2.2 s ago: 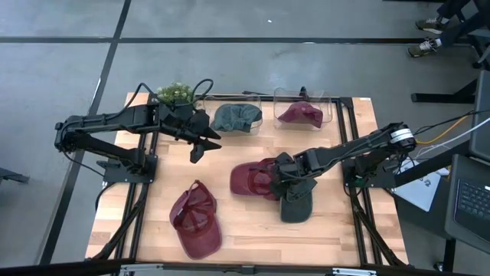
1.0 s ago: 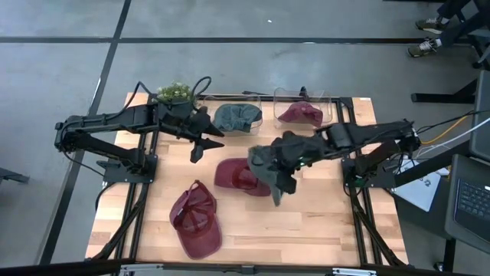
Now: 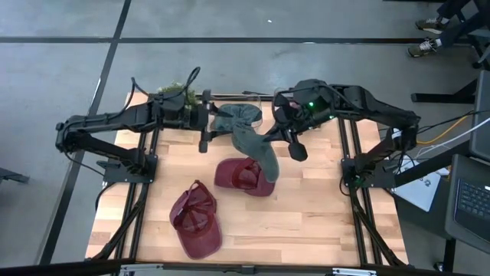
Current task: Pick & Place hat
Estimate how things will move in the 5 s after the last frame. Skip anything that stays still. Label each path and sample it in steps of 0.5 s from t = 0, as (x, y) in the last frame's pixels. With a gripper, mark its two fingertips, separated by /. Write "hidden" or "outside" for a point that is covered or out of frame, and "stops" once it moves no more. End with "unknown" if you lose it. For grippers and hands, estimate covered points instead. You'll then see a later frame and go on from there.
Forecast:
dark green cap: (256, 153) (256, 159) (255, 159) (250, 162) (240, 147) (241, 119) (236, 108) (240, 113) (260, 130) (266, 143) (266, 144)
robot's left gripper: (233, 117)/(233, 131) (240, 137)/(234, 149) (235, 152)/(233, 154) (230, 156)/(229, 157) (244, 136)/(244, 137) (248, 102)/(248, 102) (248, 100)/(248, 100) (248, 102)/(248, 102) (247, 109)/(247, 114) (244, 116)/(242, 130) (245, 114)/(244, 124)
robot's right gripper: (264, 140)/(264, 140) (263, 145)/(263, 144) (263, 145)/(263, 144) (264, 147)/(263, 142) (265, 131)/(267, 114) (252, 126)/(254, 110) (243, 119)/(246, 105) (248, 116)/(248, 114) (266, 127)/(266, 127) (272, 142)/(271, 142) (270, 144)/(270, 143)

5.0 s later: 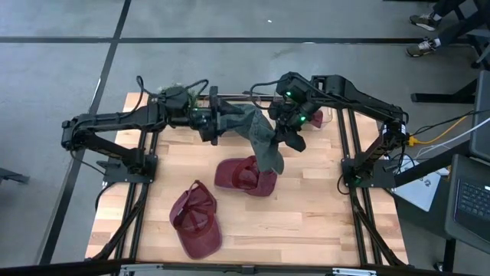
dark green cap: (266, 144) (263, 146) (261, 150) (260, 154) (259, 156) (259, 153) (234, 133) (241, 111) (230, 84) (230, 90) (228, 104)
robot's left gripper: (245, 114)/(244, 124) (254, 118)/(254, 125) (256, 133)/(253, 139) (260, 133)/(258, 139) (260, 131)/(260, 131) (251, 127)/(251, 127) (241, 121)/(241, 121) (232, 87)/(232, 87) (224, 65)/(224, 65) (228, 76)/(228, 76) (226, 94)/(226, 94)
robot's right gripper: (270, 144)/(270, 143) (268, 144)/(268, 143) (265, 149)/(265, 149) (265, 153)/(265, 153) (265, 155)/(264, 153) (268, 150)/(267, 147) (271, 141)/(271, 138) (282, 125)/(283, 121) (277, 121)/(278, 117) stops

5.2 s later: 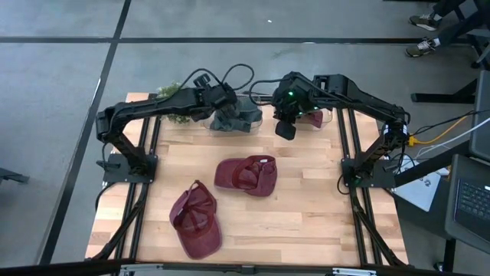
dark green cap: (227, 108) (230, 105) (233, 104) (236, 102) (235, 102) (234, 103) (234, 104) (234, 105) (235, 105) (234, 105) (229, 103)
robot's left gripper: (219, 92)/(219, 92) (213, 88)/(213, 88) (232, 92)/(232, 93) (231, 87)/(231, 87) (230, 90)/(230, 90) (230, 92)/(230, 92) (229, 92)/(229, 92) (230, 93)/(230, 93) (232, 95)/(232, 95) (234, 98)/(234, 98) (224, 89)/(227, 97)
robot's right gripper: (275, 117)/(276, 114) (272, 116)/(273, 112) (270, 115)/(271, 111) (260, 109)/(261, 105) (250, 113)/(255, 101) (239, 116)/(243, 104) (246, 121)/(249, 112) (245, 118)/(248, 110) (241, 115)/(245, 107) (247, 103)/(247, 102) (246, 102)/(246, 102)

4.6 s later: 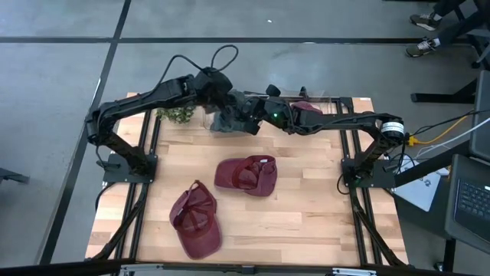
dark green cap: (234, 105) (227, 102) (226, 99) (225, 96) (225, 95) (227, 95) (231, 95) (236, 93) (239, 95) stops
robot's left gripper: (232, 97)/(233, 98) (221, 87)/(225, 97) (213, 85)/(216, 99) (211, 83)/(214, 97) (214, 90)/(215, 94) (215, 93)/(215, 93) (220, 90)/(220, 90) (226, 76)/(226, 76) (230, 81)/(230, 81) (232, 84)/(232, 85) (231, 78)/(231, 78)
robot's right gripper: (247, 102)/(247, 102) (246, 101)/(246, 101) (246, 94)/(246, 94) (241, 96)/(241, 95) (239, 96)/(239, 96) (240, 99)/(243, 92) (255, 103)/(262, 88) (259, 106)/(266, 93) stops

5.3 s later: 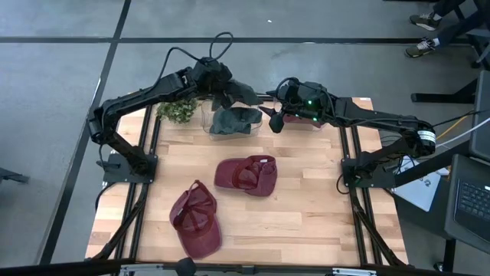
dark green cap: (241, 93) (240, 99) (241, 105) (241, 110) (242, 125) (242, 132) stops
clear plastic container: (231, 119) (231, 119) (231, 119) (231, 119) (235, 125) (237, 129) stops
dark green cap: (235, 121) (235, 121) (235, 121) (235, 121) (237, 128) (239, 133) stops
robot's left gripper: (231, 82)/(231, 82) (232, 86)/(232, 86) (233, 91)/(233, 91) (235, 102)/(235, 102) (244, 124)/(244, 124) (239, 128)/(239, 129) (235, 122)/(238, 129) (234, 110)/(237, 118) (234, 125)/(236, 132) (231, 122)/(233, 130) (221, 130)/(219, 140)
robot's right gripper: (259, 107)/(266, 94) (259, 107)/(266, 94) (260, 108)/(267, 94) (260, 108)/(267, 95) (260, 109)/(267, 96) (260, 109)/(267, 96) (262, 112)/(268, 98) (262, 111)/(269, 98) (263, 113)/(270, 100) (263, 113)/(270, 100) (262, 134)/(266, 120)

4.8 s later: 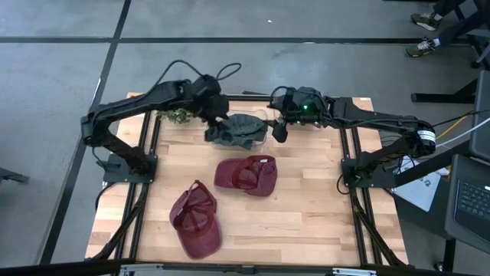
dark green cap: (240, 132) (240, 132) (240, 132) (240, 126) (235, 116) stops
maroon cap: (196, 220) (196, 220) (196, 220) (196, 220) (196, 220) (196, 220) (196, 220) (196, 220) (195, 219) (194, 214) (203, 176)
clear plastic container: (237, 129) (237, 129) (237, 129) (236, 123) (230, 117) stops
dark green cap: (238, 133) (238, 133) (238, 133) (238, 127) (234, 120) stops
robot's left gripper: (228, 120)/(229, 129) (214, 138)/(213, 147) (208, 146)/(206, 155) (197, 151)/(196, 160) (189, 157)/(188, 166) (181, 177)/(181, 185) (179, 194)/(181, 203) (183, 200)/(187, 212) (184, 198)/(187, 210) (189, 195)/(189, 195) (199, 168)/(199, 168)
robot's right gripper: (262, 121)/(267, 107) (267, 153)/(267, 143) (262, 165)/(261, 162) (253, 143)/(253, 141) (249, 128)/(250, 126) (244, 143)/(245, 141) (242, 162)/(243, 159) (243, 168)/(244, 165) (249, 169)/(250, 167) (250, 173)/(250, 170) (243, 168)/(244, 166)

